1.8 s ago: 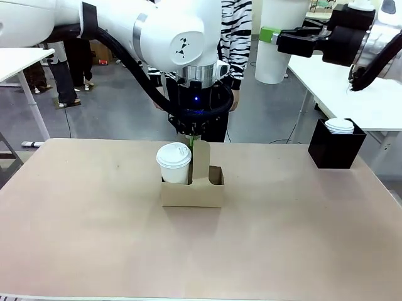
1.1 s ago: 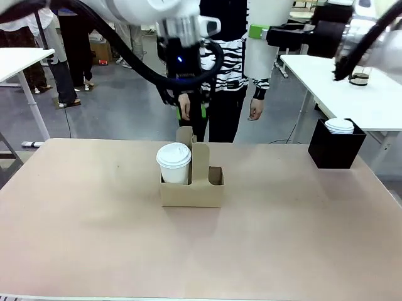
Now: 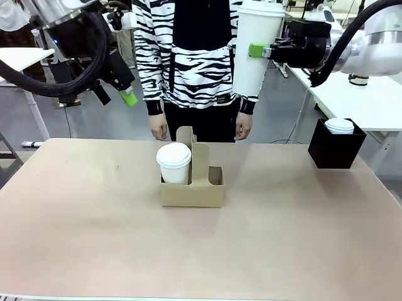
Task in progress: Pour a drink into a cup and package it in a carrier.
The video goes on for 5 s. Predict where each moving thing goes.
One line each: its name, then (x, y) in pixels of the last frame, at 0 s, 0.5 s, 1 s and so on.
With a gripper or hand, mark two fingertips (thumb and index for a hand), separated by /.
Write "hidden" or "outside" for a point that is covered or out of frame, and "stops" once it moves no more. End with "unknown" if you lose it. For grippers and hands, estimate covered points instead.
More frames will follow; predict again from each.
white lidded paper cup: (256, 48) (245, 88) (233, 118) (224, 130) (220, 137) (218, 147) (215, 157) (212, 165) (211, 169) stops
hand on the left: (165, 135)/(164, 141) (160, 137)/(158, 143) (158, 139)/(155, 144) (163, 138)/(160, 144) (173, 138)/(170, 144) (180, 138)/(177, 144) stops
hand on the right: (237, 134)/(235, 140) (240, 136)/(238, 142) (241, 137)/(240, 143) (244, 136)/(243, 142) (254, 134)/(251, 141) (257, 135)/(254, 142) (255, 136)/(252, 142) (253, 136)/(250, 142) stops
robot's left gripper: (134, 107)/(107, 102) (81, 122)/(71, 101) (63, 152)/(57, 126) stops
robot's right gripper: (236, 45)/(248, 50) (231, 90)/(245, 98) (214, 116)/(226, 129) (210, 122)/(221, 136) (203, 131)/(215, 144) (201, 141)/(213, 154) (198, 154)/(211, 167) (196, 164)/(211, 178) (199, 164)/(217, 180) (216, 141)/(231, 158) (255, 126)/(259, 147)

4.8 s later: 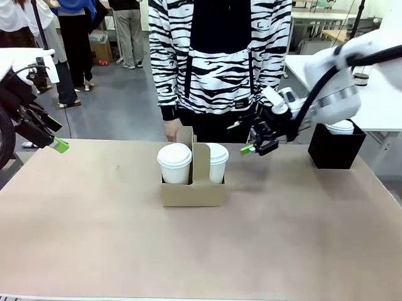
white lidded paper cup: (211, 169) (211, 169) (211, 169) (211, 169) (211, 169) (212, 169) (213, 169) (231, 124) (264, 94) (304, 82) (345, 70)
white lidded paper cup: (175, 170) (175, 170) (175, 170) (175, 170) (175, 170) (176, 170) (177, 169) (210, 129) (264, 98) (300, 85) (336, 72)
brown cardboard cup carrier: (193, 176) (193, 176) (193, 176) (193, 176) (193, 176) (194, 175) (195, 175) (220, 134) (264, 102) (303, 89) (342, 76)
hand on the left: (180, 137)/(178, 144) (180, 137)/(178, 143) (180, 137)/(178, 143) (180, 136)/(177, 143) (192, 111)/(190, 118) (200, 111)/(197, 120) (199, 139)/(195, 150) (229, 96)/(224, 100) (276, 67)/(273, 72) (319, 59)/(318, 63) (362, 51)/(363, 55)
hand on the right: (251, 135)/(249, 142) (252, 136)/(250, 142) (252, 137)/(250, 142) (251, 136)/(249, 142) (251, 135)/(248, 141) (250, 130)/(247, 135) (250, 121)/(247, 126) (247, 110)/(246, 115) outside outside outside
robot's right gripper: (232, 131)/(242, 150) (287, 142)/(282, 160) (314, 161)/(298, 167) stops

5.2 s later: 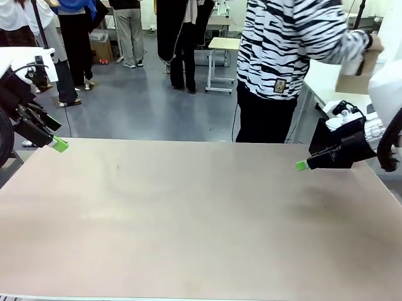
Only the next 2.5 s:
white lidded paper cup: (361, 65) (371, 69) (380, 72) stops
white lidded paper cup: (350, 67) (359, 69) (369, 72) stops
brown cardboard cup carrier: (358, 71) (366, 73) (374, 74) stops
hand on the left: (379, 48)/(381, 51) (386, 50)/(390, 53) (394, 52)/(398, 55) (387, 55)/(387, 61) (377, 60)/(373, 67) (371, 63)/(367, 72)

